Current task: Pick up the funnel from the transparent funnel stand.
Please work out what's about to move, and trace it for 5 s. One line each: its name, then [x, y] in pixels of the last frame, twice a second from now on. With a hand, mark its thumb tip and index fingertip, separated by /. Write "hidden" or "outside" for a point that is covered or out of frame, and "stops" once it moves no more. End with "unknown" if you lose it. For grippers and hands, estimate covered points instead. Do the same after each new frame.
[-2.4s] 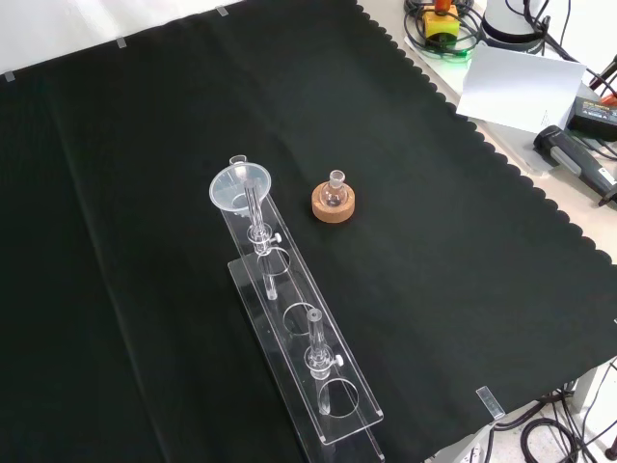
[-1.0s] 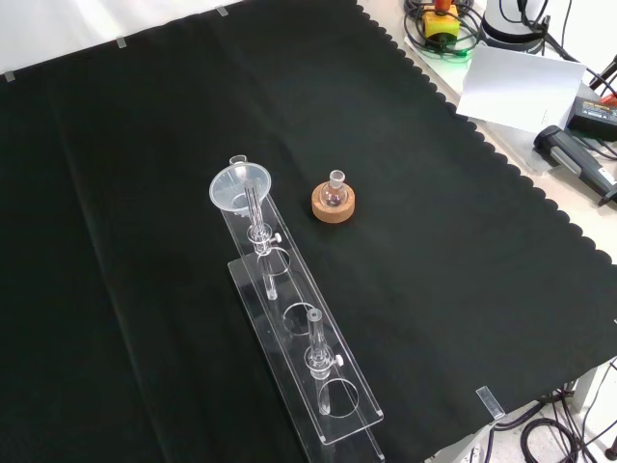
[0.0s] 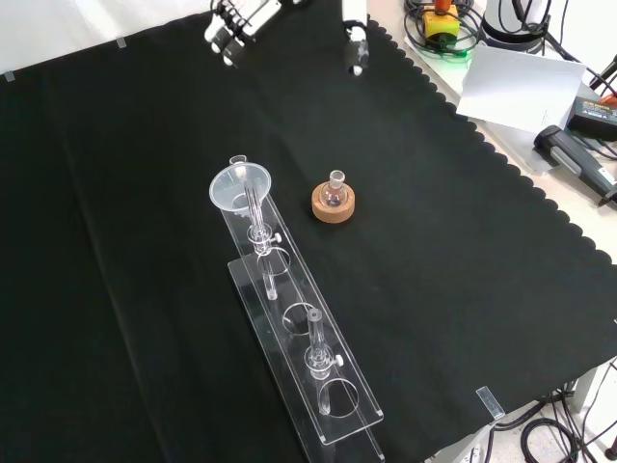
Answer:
five-fingered robot hand: [357, 73]/[231, 65] [356, 114]/[234, 109] [334, 139]/[215, 131] [312, 152]/[195, 141] [306, 161]/[187, 158] [317, 174]/[202, 177] [326, 182]/[213, 187] [322, 188]/[209, 189] [312, 196]/[200, 192] [306, 201]/[196, 196] [299, 206]/[190, 199]

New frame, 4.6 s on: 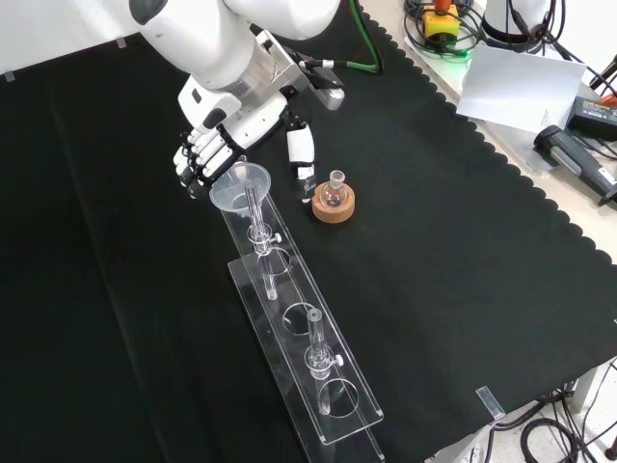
five-fingered robot hand: [306, 202]/[196, 197] [298, 206]/[189, 199] [287, 205]/[181, 198] [285, 207]/[181, 202] [281, 208]/[184, 202] [276, 209]/[187, 203] [274, 207]/[189, 203] [277, 214]/[194, 208] [277, 212]/[198, 205] [274, 209]/[196, 200] [270, 203]/[192, 191]

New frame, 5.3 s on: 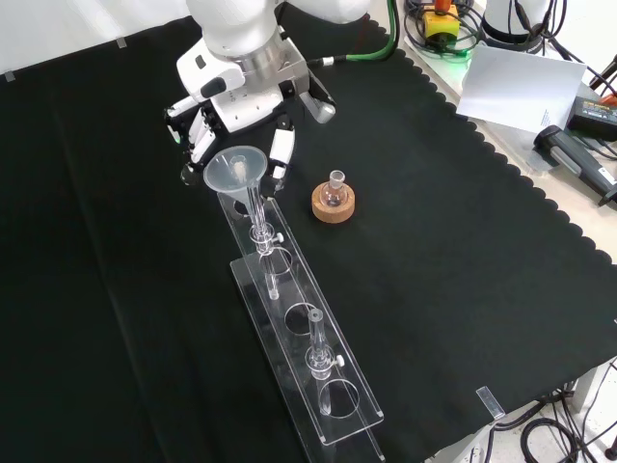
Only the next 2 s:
translucent plastic funnel: [237, 176] [233, 156] [231, 134] [234, 116] [240, 109]
five-fingered robot hand: [267, 196]/[189, 183] [262, 180]/[182, 162] [262, 160]/[177, 137] [265, 144]/[178, 119] [271, 137]/[184, 112]

